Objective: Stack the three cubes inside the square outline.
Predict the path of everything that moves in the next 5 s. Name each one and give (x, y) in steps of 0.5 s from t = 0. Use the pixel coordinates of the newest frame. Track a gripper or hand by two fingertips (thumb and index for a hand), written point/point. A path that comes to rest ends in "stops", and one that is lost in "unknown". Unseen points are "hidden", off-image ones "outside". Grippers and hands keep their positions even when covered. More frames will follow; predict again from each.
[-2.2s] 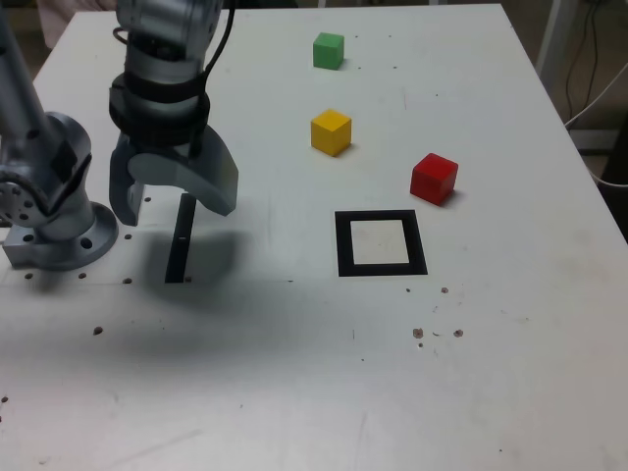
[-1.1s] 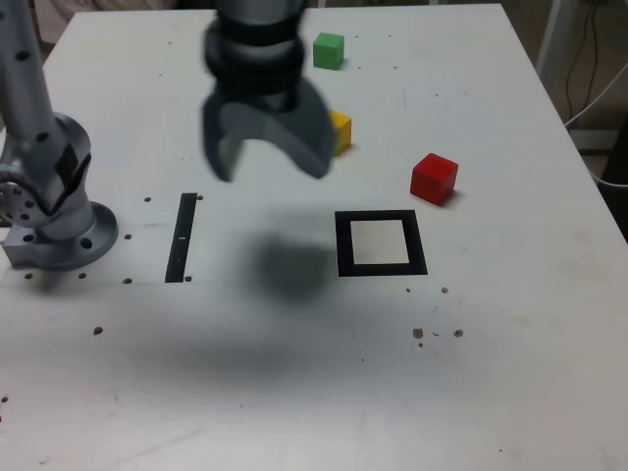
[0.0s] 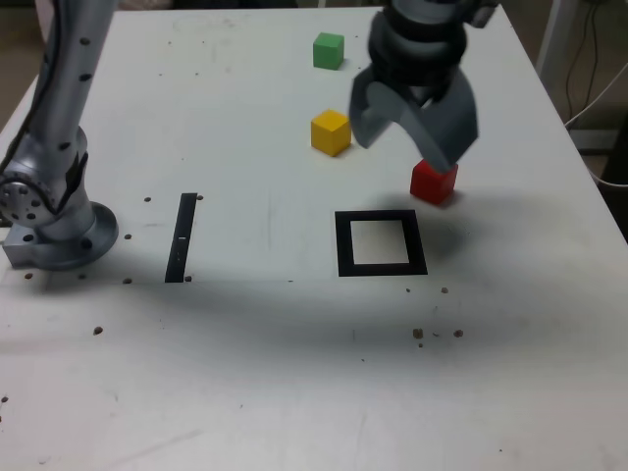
red cube: (434, 179) (434, 179) (436, 179) (441, 180) (444, 180) (417, 178) (372, 175) (366, 196) (379, 223) (379, 229) (382, 232)
gripper: (448, 183)/(383, 137) (467, 202)/(408, 158) (470, 216)/(417, 176) (455, 199)/(427, 179) (444, 199)/(426, 186) (426, 180)/(417, 175) (350, 169)/(338, 166) (360, 216)/(348, 215) (376, 238)/(362, 236) (379, 242)/(363, 240) (434, 256)/(357, 243)

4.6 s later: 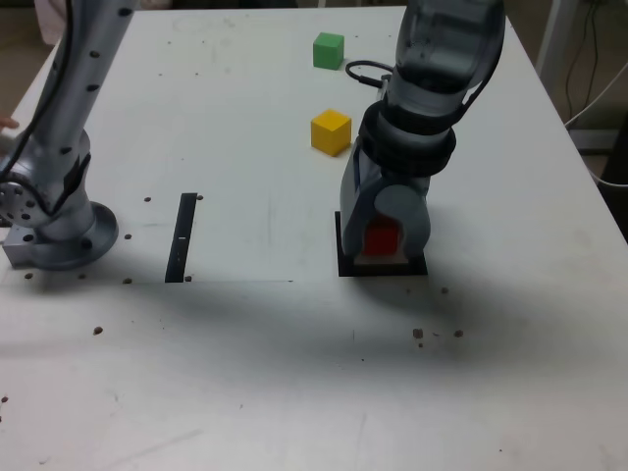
human hand: (17, 125)/(12, 145) (20, 119)/(18, 142) (23, 119)/(29, 147) (23, 124)/(43, 153) (26, 126)/(54, 153) (36, 127)/(65, 151) (38, 127)/(67, 149) stops
gripper: (382, 246)/(363, 242) (437, 255)/(356, 241) (440, 241)/(357, 229) (433, 182)/(343, 172) (356, 121)/(280, 112) (371, 117)/(298, 109) (350, 122)/(285, 91) (357, 139)/(298, 112) (352, 159)/(300, 133) (344, 163)/(306, 144) (335, 151)/(312, 140)

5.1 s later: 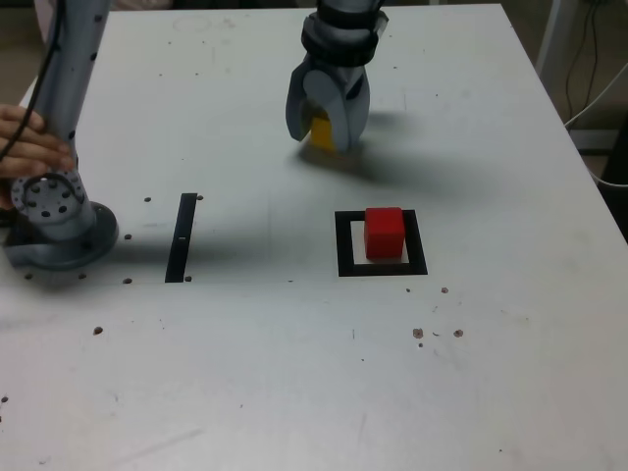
yellow cube: (330, 129) (352, 113) (358, 133) (367, 165) (382, 190) (384, 197) (382, 201) (383, 206) stops
human hand: (43, 126)/(69, 149) (34, 126)/(62, 152) (21, 128)/(45, 157) (17, 131)/(37, 160) (22, 130)/(38, 162) outside outside outside outside outside outside
gripper: (337, 151)/(314, 140) (364, 128)/(338, 120) (376, 156)/(346, 150) (380, 187)/(346, 183) (403, 212)/(369, 209) (402, 219)/(369, 215) (397, 223)/(365, 219) (432, 233)/(362, 224) (455, 223)/(365, 215) (442, 192)/(348, 187) (420, 137)/(330, 134)

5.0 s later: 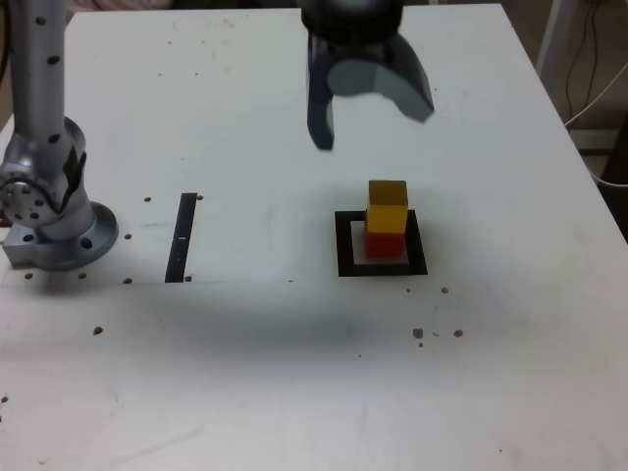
green cube: hidden (329, 51) (329, 51) (329, 51) (329, 51) (329, 51) (329, 51) (328, 50) (325, 45) (336, 31) (353, 44)
gripper: (420, 137)/(330, 134) (394, 69)/(313, 70) (372, 11)/(298, 7) (360, 5)/outside (349, 48)/(289, 30) (353, 67)/(300, 51) (346, 72)/(312, 63) (345, 68)/(318, 63) (337, 64)/(316, 60) (347, 48)/(326, 44) (365, 65)/(343, 59)

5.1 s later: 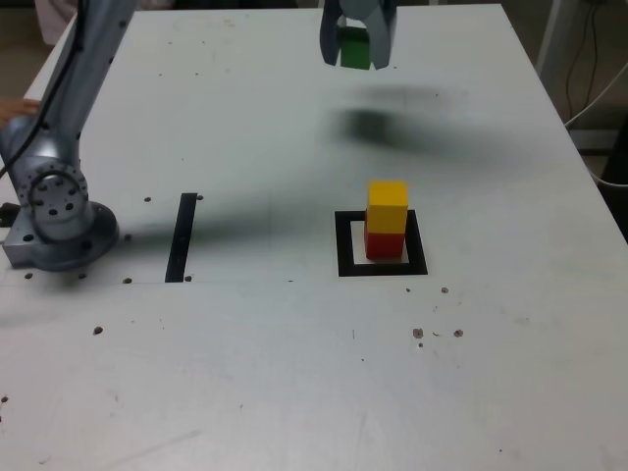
green cube: (356, 48) (366, 60) (373, 100) (380, 140) (387, 160) (386, 172) (386, 179) stops
human hand: (27, 117)/(41, 105) (18, 120)/(27, 101) outside outside outside outside outside outside outside outside outside
gripper: (369, 67)/(347, 61) (379, 83)/(356, 78) (398, 132)/(371, 128) (390, 163)/(363, 160) (395, 181)/(368, 178) (392, 193)/(364, 191) (397, 201)/(366, 199) (425, 206)/(372, 202) (448, 204)/(357, 197) (452, 178)/(357, 175) (410, 141)/(310, 138)

